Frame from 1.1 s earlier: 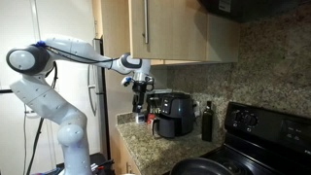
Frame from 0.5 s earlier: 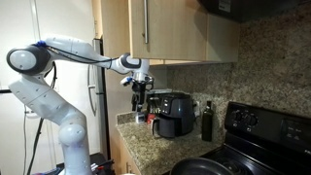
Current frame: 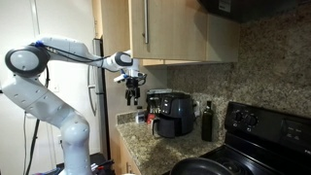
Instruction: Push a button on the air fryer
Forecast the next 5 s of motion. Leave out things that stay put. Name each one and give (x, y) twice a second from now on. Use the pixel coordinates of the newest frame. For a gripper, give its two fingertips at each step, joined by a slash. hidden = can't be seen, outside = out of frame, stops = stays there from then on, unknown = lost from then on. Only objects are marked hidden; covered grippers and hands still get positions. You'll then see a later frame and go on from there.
gripper: (136, 105)/(130, 105) (138, 109)/(131, 107) (140, 110)/(134, 107) (147, 109)/(142, 105) (150, 109)/(145, 105) (154, 112)/(149, 107) (156, 112)/(151, 107) (159, 111)/(154, 107) (161, 110)/(156, 106) (162, 114)/(157, 109) (160, 111)/(155, 107)

